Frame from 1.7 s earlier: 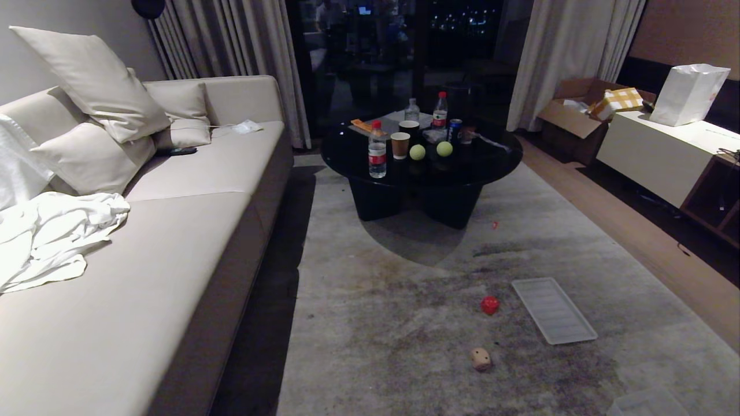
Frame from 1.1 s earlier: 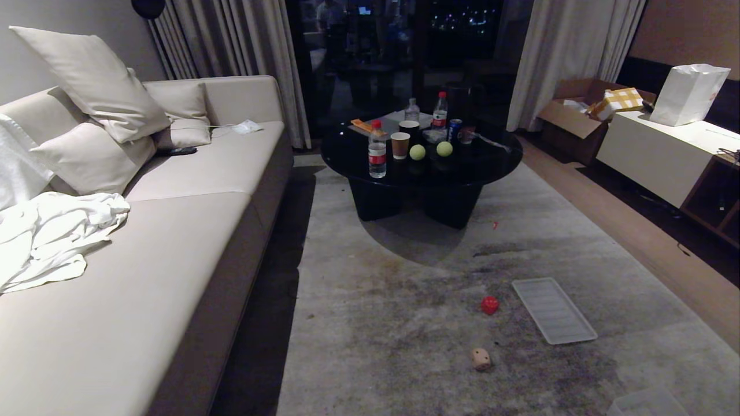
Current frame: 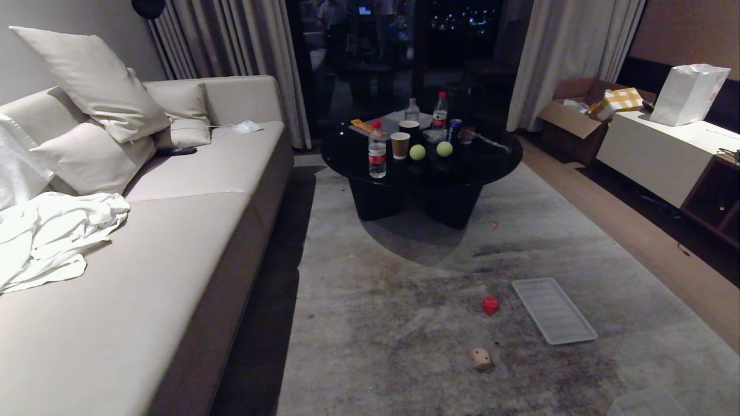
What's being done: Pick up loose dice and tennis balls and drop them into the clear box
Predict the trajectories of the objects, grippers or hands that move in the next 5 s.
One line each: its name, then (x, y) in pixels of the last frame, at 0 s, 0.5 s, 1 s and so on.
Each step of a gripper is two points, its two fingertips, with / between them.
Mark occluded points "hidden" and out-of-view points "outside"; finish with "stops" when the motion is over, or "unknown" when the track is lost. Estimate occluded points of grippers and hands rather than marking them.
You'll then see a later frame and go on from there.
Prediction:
beige die with black pips: (481, 359) (481, 361) (487, 378) (498, 411) hidden hidden hidden (495, 396) (495, 386) (495, 370) (497, 354)

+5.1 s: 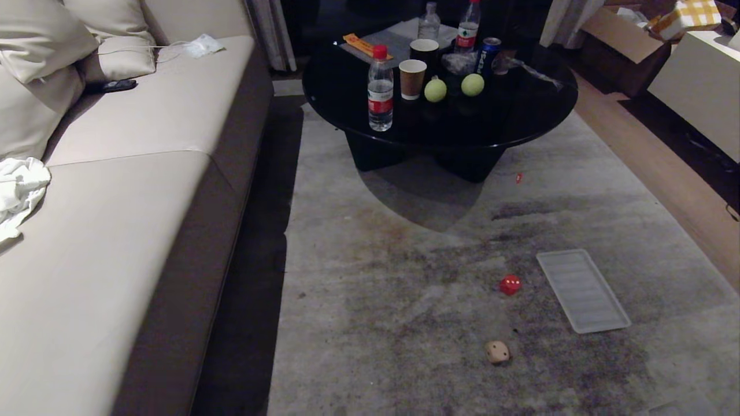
beige die with black pips: (497, 352) (500, 337) (504, 324) (508, 312) (513, 300) (517, 292) stops
robot's right gripper: outside outside outside outside outside outside outside (737, 340)/(738, 340) (616, 310)/(617, 310) (559, 308)/(560, 308) (531, 305)/(554, 307)

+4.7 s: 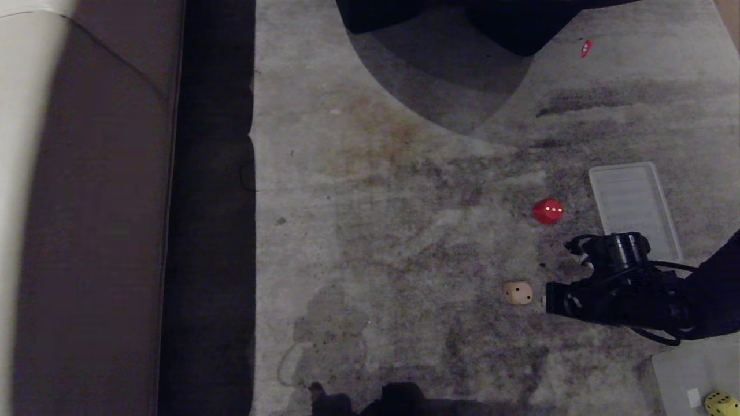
beige die with black pips: (517, 292) (517, 292) (517, 292) (517, 292) (517, 292) (523, 293) (549, 302) (637, 355) (702, 394) hidden hidden
robot's right gripper: (547, 303)/(551, 303) (525, 301)/(554, 303) (511, 295)/(547, 293) (505, 296)/(544, 294) (502, 296)/(539, 293) (514, 296)/(534, 295) (534, 297)/(556, 296) (604, 329)/(634, 325) outside/(739, 412) outside outside

